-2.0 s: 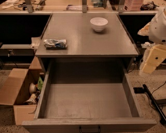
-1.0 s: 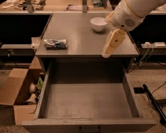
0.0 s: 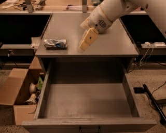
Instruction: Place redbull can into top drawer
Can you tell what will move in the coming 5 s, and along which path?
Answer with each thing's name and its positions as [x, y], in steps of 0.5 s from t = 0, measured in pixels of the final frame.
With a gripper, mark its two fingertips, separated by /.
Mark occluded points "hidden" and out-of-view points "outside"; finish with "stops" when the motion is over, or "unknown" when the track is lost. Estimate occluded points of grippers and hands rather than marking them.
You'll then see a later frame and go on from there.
crushed silver redbull can: [56, 44] [56, 44] [56, 44] [56, 44] [56, 44] [56, 44] [56, 44] [56, 44] [59, 45] [63, 51] [65, 53]
robot gripper: [80, 51]/[81, 45] [75, 50]/[76, 44] [70, 49]/[71, 43] [65, 48]/[66, 42] [62, 49]/[64, 42] [59, 49]/[61, 41] [58, 48]/[60, 42] [59, 48]/[61, 42] [62, 49]/[64, 42] [66, 56]/[69, 48] [68, 58]/[70, 51]

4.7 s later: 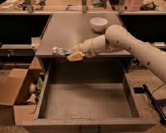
crushed silver redbull can: [65, 53] [65, 53] [65, 54] [65, 54] [66, 57] [67, 59] [67, 62] [74, 69] [79, 72] [83, 74] [88, 77]
robot gripper: [67, 58]/[70, 50] [68, 58]/[70, 51] [68, 59]/[70, 51] [68, 59]/[70, 51] [70, 63]/[73, 54] [71, 65]/[73, 56] [71, 68]/[73, 58] [77, 75]/[80, 65] [82, 78]/[85, 68] [86, 79]/[88, 70] [91, 83]/[93, 74]

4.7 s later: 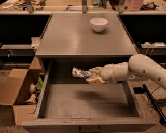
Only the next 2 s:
crushed silver redbull can: [84, 74] [90, 79] [95, 82] [97, 84] [98, 84]
robot gripper: [86, 79]/[89, 71] [93, 85]/[95, 76] [97, 88]/[99, 79] [99, 89]/[102, 81] [100, 89]/[103, 82]

